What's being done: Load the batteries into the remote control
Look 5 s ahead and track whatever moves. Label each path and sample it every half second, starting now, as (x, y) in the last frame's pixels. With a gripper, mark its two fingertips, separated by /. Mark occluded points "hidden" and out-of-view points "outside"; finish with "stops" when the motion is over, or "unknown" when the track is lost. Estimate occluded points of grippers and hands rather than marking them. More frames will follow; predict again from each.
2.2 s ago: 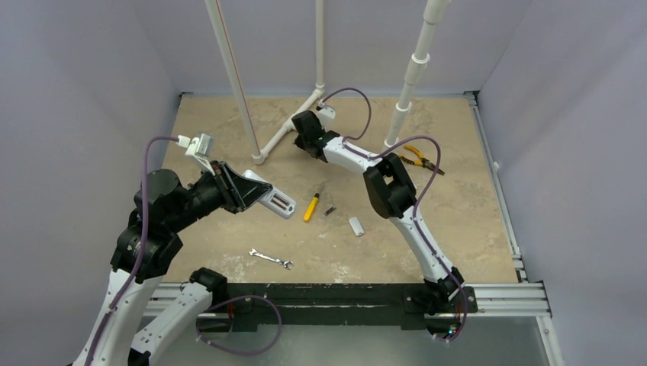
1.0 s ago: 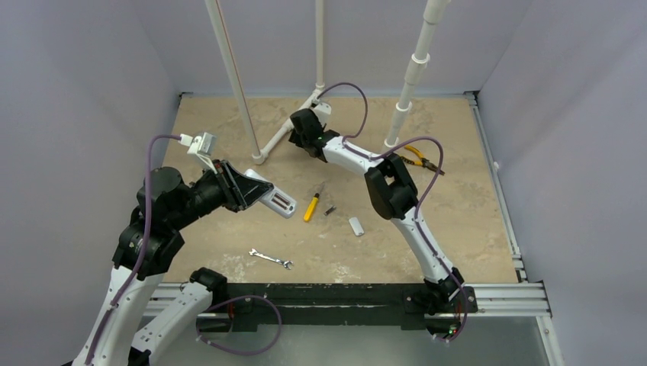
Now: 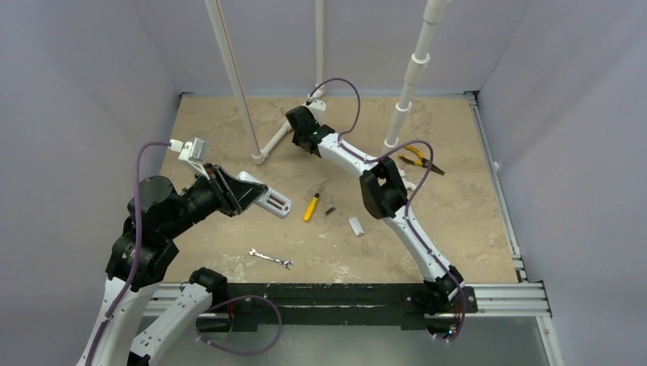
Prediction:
robot's right gripper: (299, 138)/(304, 139) (299, 139)/(303, 140) (302, 145)/(305, 145) (314, 159)/(316, 158) (344, 184)/(346, 183) (356, 201)/(362, 199) (355, 202)/(363, 199) (356, 204)/(364, 201) stops

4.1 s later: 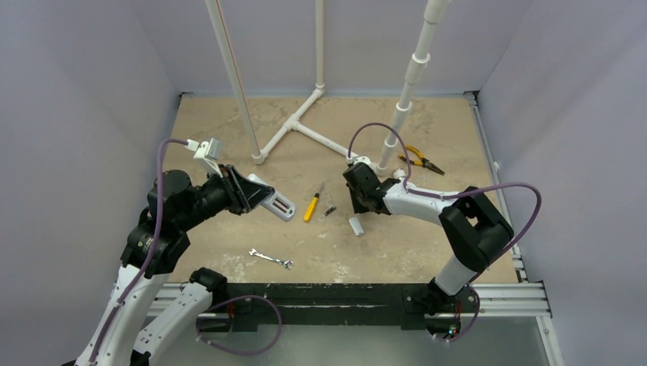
white remote control: (271, 197) (272, 197) (273, 197) (274, 197) (288, 195) (292, 204) (293, 210) (291, 213) (290, 213) (291, 199) (289, 195)
small dark battery: hidden hidden hidden (354, 193) (345, 199) (341, 218) (343, 227) (343, 233) (342, 229) (346, 202) hidden
robot's left gripper: (269, 187)/(273, 187) (269, 187)/(273, 187) (269, 187)/(273, 187) (272, 186)/(276, 188) (287, 184)/(290, 187) (293, 194)/(294, 199) (293, 200)/(293, 207) (292, 203)/(292, 210) (292, 203)/(292, 211) (292, 185)/(294, 188) (287, 185)/(291, 188)
robot's right gripper: (358, 206)/(364, 204) (359, 206)/(362, 205) (361, 206)/(362, 206) (355, 201)/(357, 200) (349, 202)/(350, 200) (344, 221)/(344, 219) (346, 227)/(347, 225) (346, 231)/(346, 229) (346, 230)/(346, 227) (347, 196)/(349, 194) (351, 213)/(353, 213)

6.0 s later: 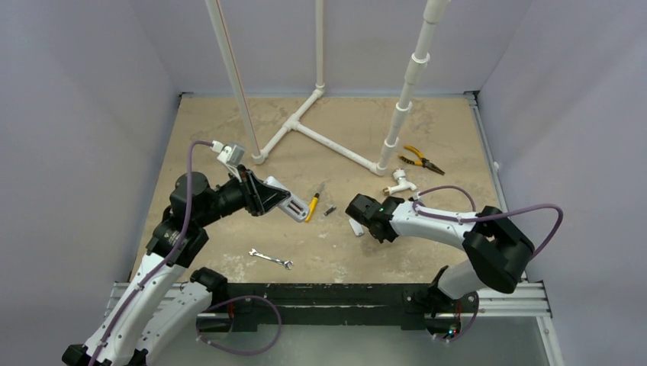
small dark battery: hidden hidden hidden hidden (379, 224) (379, 224) hidden hidden hidden hidden (351, 206)
robot's right gripper: (378, 224)/(379, 225) (371, 215)/(377, 227) (367, 210)/(377, 221) (357, 212)/(371, 208) (368, 215)/(370, 203) (372, 218)/(371, 204) (378, 228)/(375, 215) (378, 227)/(376, 218) (378, 223)/(377, 221) (371, 203)/(372, 201) (351, 204)/(351, 202)

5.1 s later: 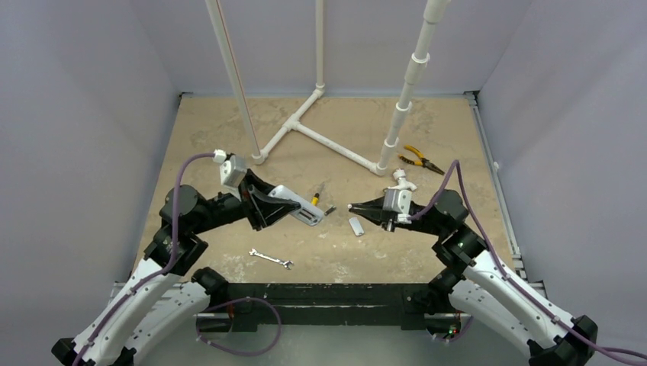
white remote control: (296, 205) (312, 198) (327, 201) stops
small dark battery: (351, 206) (351, 205) (344, 179) (339, 197) (336, 201) (334, 205) (333, 206) stops
robot's left gripper: (299, 195)/(301, 201) (311, 190)/(314, 193) (327, 191)/(330, 192) (324, 191)/(328, 190) (323, 192)/(326, 191) (325, 192)/(328, 191) stops
robot's right gripper: (349, 207)/(350, 205) (349, 206)/(349, 204) (342, 180)/(343, 178) (338, 196)/(339, 195) (334, 202)/(335, 201) (330, 201)/(331, 200) (332, 203)/(333, 201) (332, 207)/(335, 203) (333, 206)/(337, 200) (336, 207)/(342, 198) (336, 207)/(344, 196)

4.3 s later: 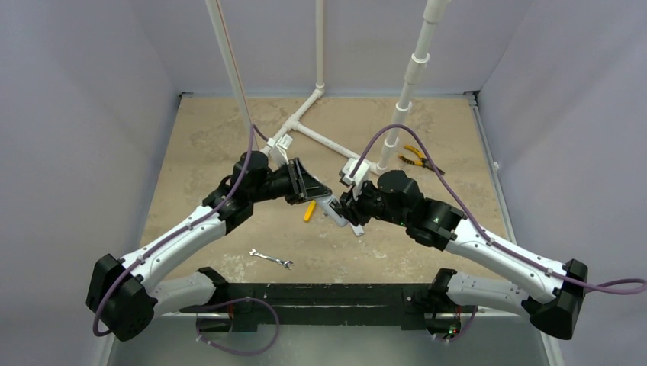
white remote control: (328, 201) (329, 202) (330, 202) (331, 203) (332, 209) (327, 220) (328, 221) stops
small dark battery: (336, 208) (337, 209) (338, 209) (339, 210) (340, 217) (333, 230) (334, 231) (334, 235) stops
robot's left gripper: (328, 192)/(331, 191) (329, 193)/(332, 191) (330, 193)/(333, 191) (332, 194)/(335, 192) (332, 199)/(335, 198) (328, 212)/(331, 211) (330, 212)/(333, 211) (331, 216)/(334, 216) stops
robot's right gripper: (336, 207)/(341, 198) (336, 208)/(343, 197) (337, 209)/(345, 197) (338, 209)/(346, 196) (346, 194)/(358, 178) (357, 200)/(370, 179) (343, 225)/(345, 208) (335, 234)/(334, 220) (331, 234)/(330, 221) stops

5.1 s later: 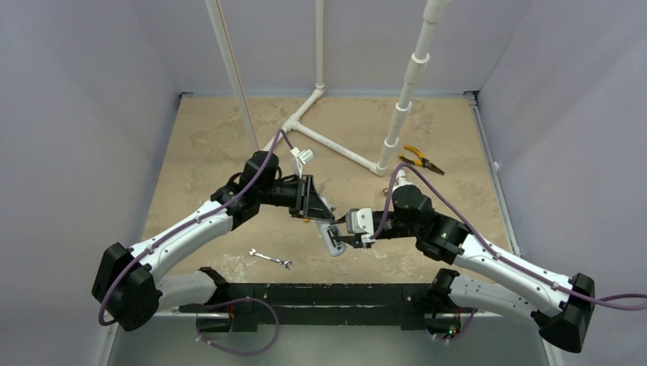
robot's right gripper: (331, 236)/(330, 223) (331, 231)/(331, 226) (332, 232)/(332, 227) (333, 232)/(333, 227) (333, 232)/(333, 227) (336, 239)/(335, 234) (343, 235)/(344, 225) (342, 219)/(350, 204) (332, 224)/(340, 211) (331, 224)/(338, 214) (332, 223)/(336, 217)

